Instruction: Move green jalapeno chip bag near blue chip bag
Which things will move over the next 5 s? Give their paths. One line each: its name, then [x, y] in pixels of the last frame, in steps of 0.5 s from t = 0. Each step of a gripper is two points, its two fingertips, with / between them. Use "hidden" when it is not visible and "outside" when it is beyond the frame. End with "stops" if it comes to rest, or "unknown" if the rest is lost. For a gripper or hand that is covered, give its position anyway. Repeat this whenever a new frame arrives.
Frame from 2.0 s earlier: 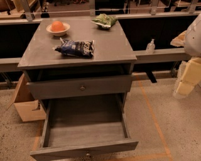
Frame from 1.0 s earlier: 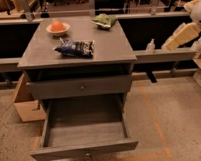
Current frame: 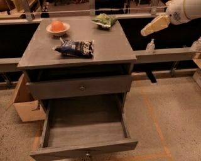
robot gripper: [143, 33]/[166, 4] [133, 36]/[158, 11] [123, 37]/[147, 17] [113, 37]/[137, 19] [108, 36]/[130, 19] [102, 34]/[123, 18] [99, 33]/[120, 18] [99, 33]/[121, 17] [99, 32]/[121, 17] [98, 31]/[120, 17] [96, 29]/[120, 17]

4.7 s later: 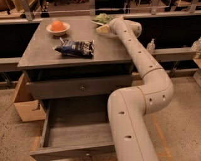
green jalapeno chip bag: [105, 21] [105, 21] [105, 21] [105, 21] [105, 21] [105, 21] [105, 20] [103, 22] [101, 23] [100, 24] [99, 25]
robot gripper: [97, 30]/[120, 17] [95, 28]/[119, 17] [93, 28]/[118, 18] [93, 28]/[116, 20] [94, 28]/[114, 21] [99, 27]/[109, 23] [104, 27]/[106, 25] [104, 26]/[106, 24] [104, 25]/[106, 23] [103, 25]/[105, 22] [102, 22]/[104, 19]

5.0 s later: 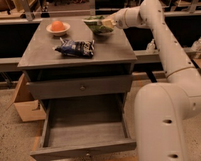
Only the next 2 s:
green jalapeno chip bag: [99, 25] [102, 21] [99, 30] [99, 33] [98, 42]
robot gripper: [102, 22]/[104, 19] [106, 15]/[108, 13] [102, 24]/[105, 21] [101, 26]/[106, 19] [96, 33]/[111, 14]

